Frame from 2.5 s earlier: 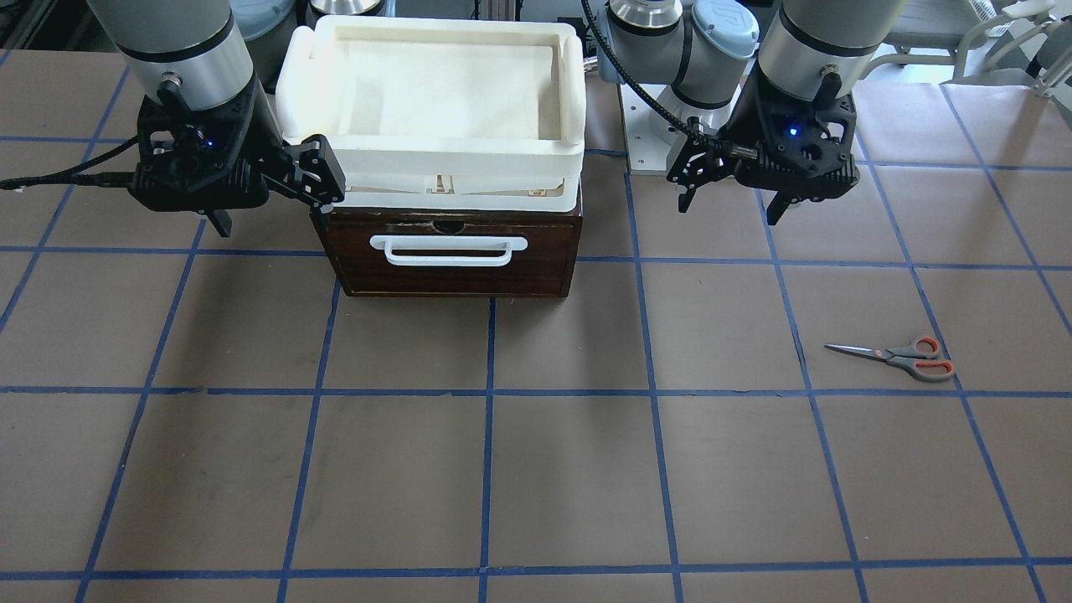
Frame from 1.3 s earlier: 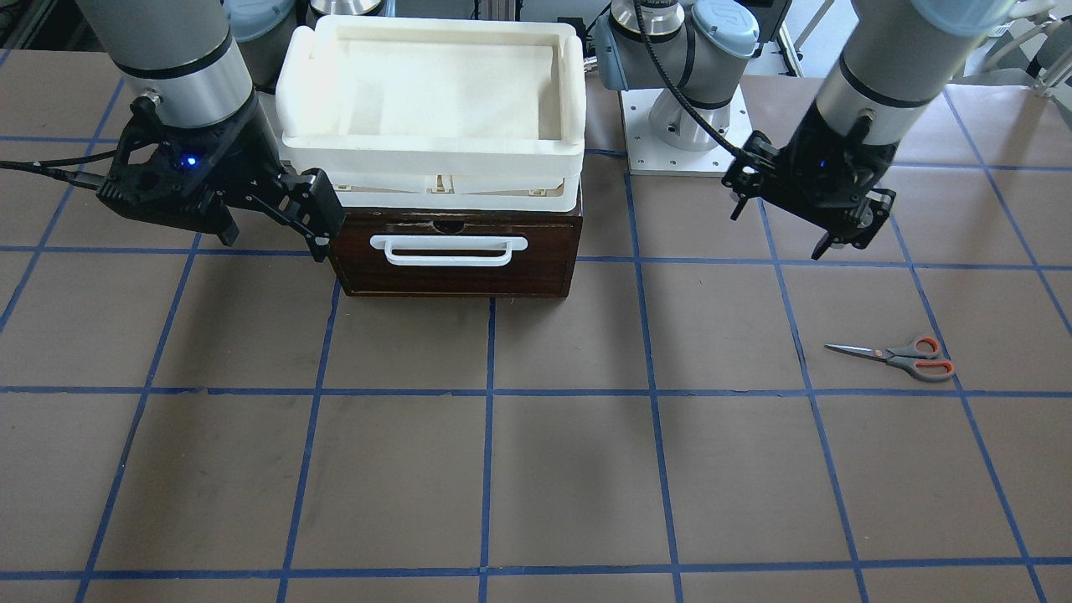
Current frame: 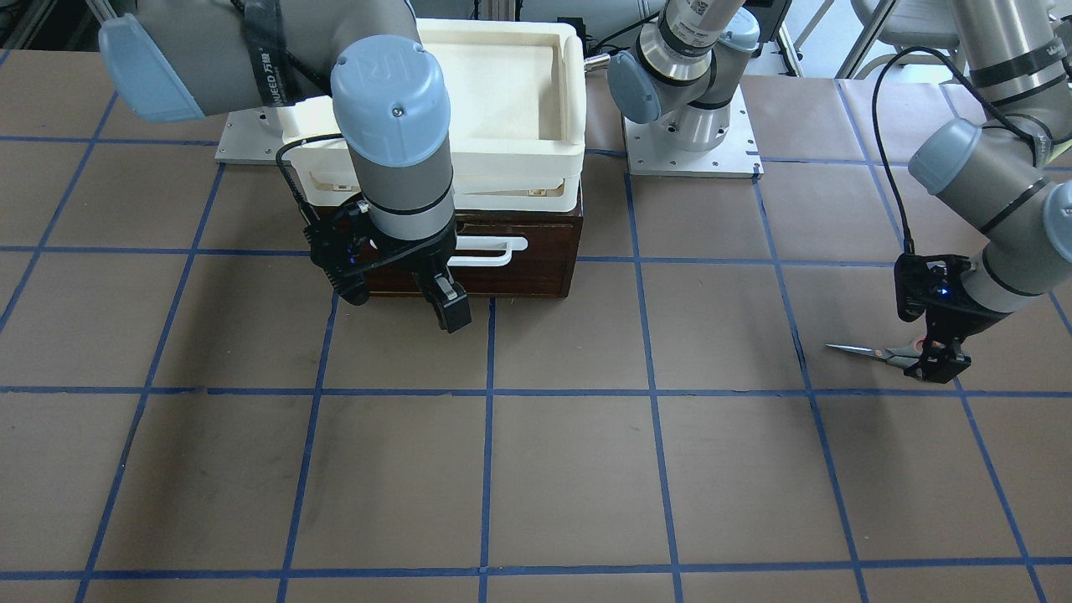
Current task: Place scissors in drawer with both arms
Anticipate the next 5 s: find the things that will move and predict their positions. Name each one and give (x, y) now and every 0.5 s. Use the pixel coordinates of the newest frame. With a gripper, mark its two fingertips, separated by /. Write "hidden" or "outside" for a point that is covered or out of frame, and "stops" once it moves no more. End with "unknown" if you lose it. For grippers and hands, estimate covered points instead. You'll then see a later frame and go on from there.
robot's left gripper: (908, 371)/(902, 318) (903, 376)/(897, 327) (900, 376)/(889, 327) (892, 377)/(883, 334) (886, 369)/(882, 347) (896, 371)/(891, 352) (896, 370)/(893, 356) (892, 367)/(890, 359) (898, 375)/(891, 345) (898, 368)/(888, 331) (898, 365)/(888, 328)
robot's right gripper: (446, 323)/(411, 266) (456, 324)/(433, 263) (460, 320)/(440, 258) (460, 316)/(444, 254) (460, 316)/(444, 254) (461, 311)/(447, 249) (461, 313)/(448, 251) (461, 315)/(448, 253) (461, 317)/(448, 256) stops

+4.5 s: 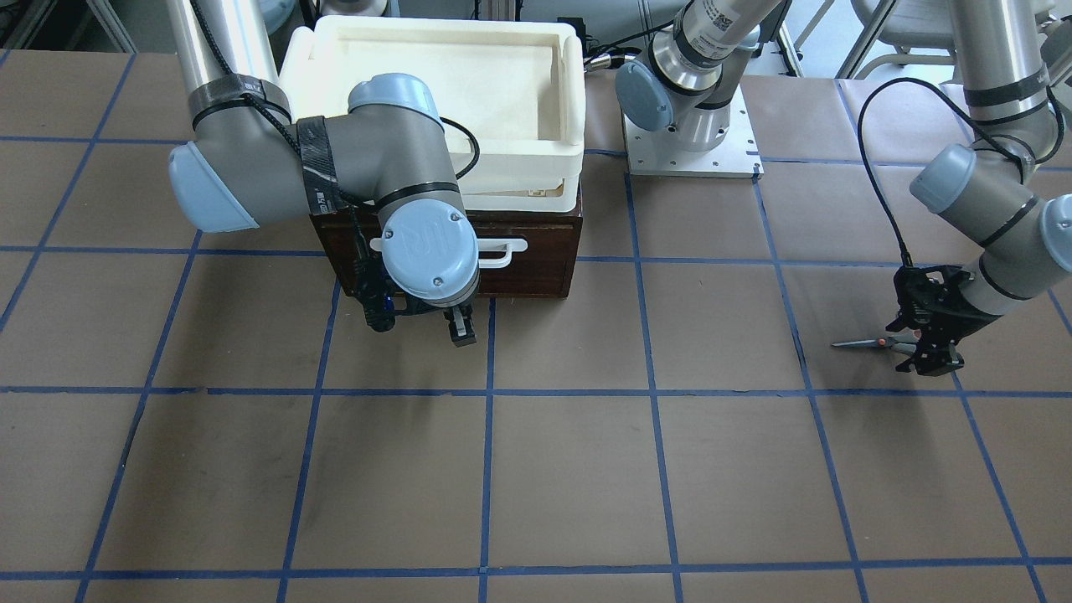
orange-handled scissors: (901, 347) (901, 347) (900, 347) (900, 347) (902, 350) (903, 352) (908, 353) (916, 353) (883, 351) (821, 340) (743, 315)
wooden drawer with white handle: (451, 228) (451, 231) (451, 234) (450, 237) (449, 242) (448, 247) (447, 252) (446, 257) (445, 264) (443, 273) (442, 281)
robot's left gripper: (898, 368)/(888, 332) (899, 365)/(888, 329) (895, 364)/(884, 328) (896, 359)/(887, 326) (893, 354)/(887, 333) (893, 355)/(888, 336) (902, 359)/(897, 342) (909, 359)/(903, 341) (900, 358)/(893, 336) (811, 351)/(803, 328) (722, 323)/(714, 299)
robot's right gripper: (462, 320)/(448, 259) (463, 322)/(448, 262) (464, 329)/(449, 269) (466, 339)/(448, 279) (467, 352)/(449, 291) (463, 358)/(443, 297) (464, 367)/(444, 306) (465, 378)/(444, 317) (466, 391)/(444, 329) (463, 401)/(440, 339) (459, 411)/(435, 349)

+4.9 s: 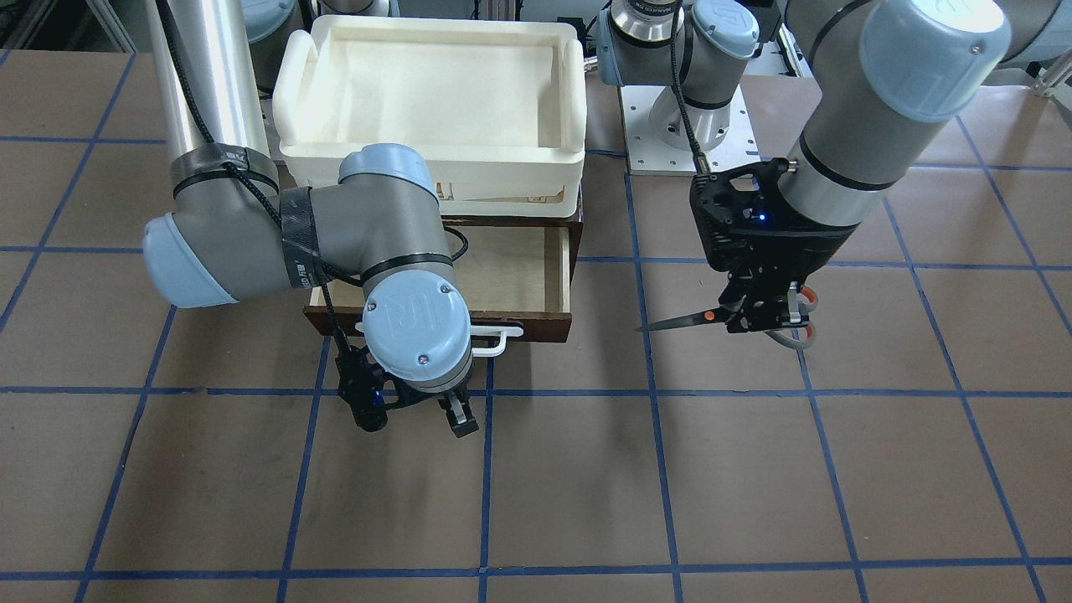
orange-handled scissors: (749, 318) (721, 304) (694, 289) (679, 282) (677, 282) (675, 283) (633, 279) (588, 275) (544, 270) (509, 267) (476, 264)
wooden drawer with white handle: (442, 280) (441, 286) (440, 292) (439, 296) (438, 299) (437, 301) (438, 298) stops
robot's left gripper: (736, 330)/(728, 307) (687, 296)/(680, 273) (678, 294)/(670, 271) (669, 293)/(661, 270) (667, 294)/(659, 271) (665, 299)/(658, 276) (652, 298)/(644, 275) (639, 299)/(631, 276) (549, 283)/(544, 261) (467, 266)/(465, 245) (455, 269)/(454, 248)
robot's right gripper: (460, 408)/(436, 346) (459, 422)/(435, 359) (459, 431)/(433, 369) (459, 442)/(433, 379) (458, 449)/(430, 386) (458, 435)/(431, 373) (447, 417)/(421, 353) (418, 419)/(385, 355) (316, 391)/(245, 349) (210, 329)/(107, 319) (234, 294)/(135, 290)

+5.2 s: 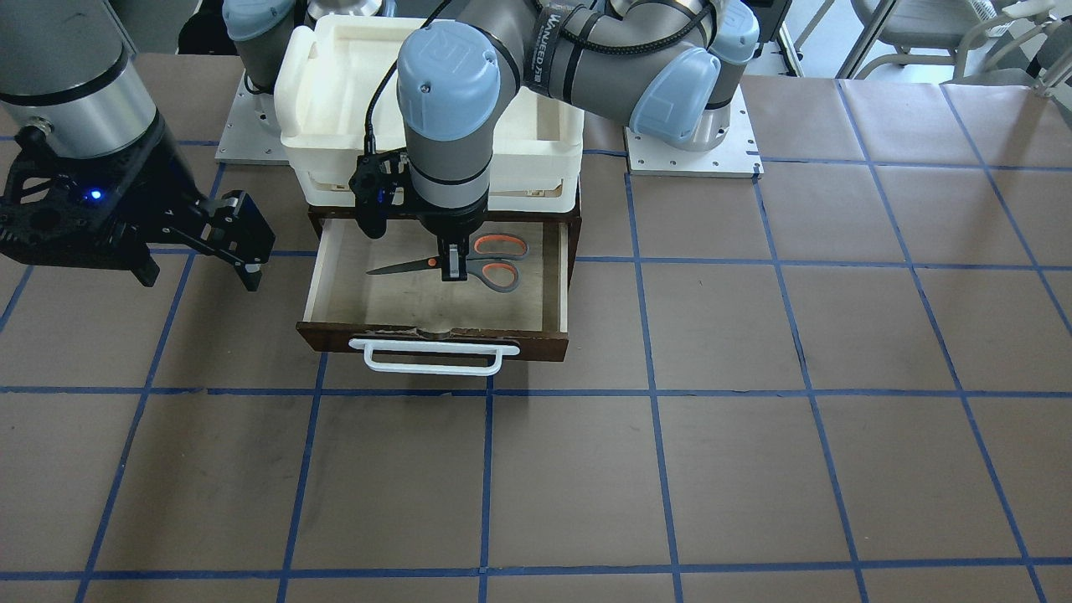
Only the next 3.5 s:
orange-handled scissors: (464, 263) (464, 273) (464, 284) stops
robot's left gripper: (454, 273)/(453, 252) (452, 280)/(451, 260) (447, 277)/(446, 251) (460, 282)/(449, 235) (609, 281)/(548, 231) (782, 228)/(689, 211) (781, 221)/(696, 214) (768, 220)/(687, 213)
robot's right gripper: (254, 288)/(159, 284) (276, 277)/(185, 272) (276, 277)/(184, 271) (265, 279)/(172, 272) (265, 279)/(172, 271) (265, 278)/(172, 270) (267, 256)/(174, 250) (274, 248)/(182, 243)

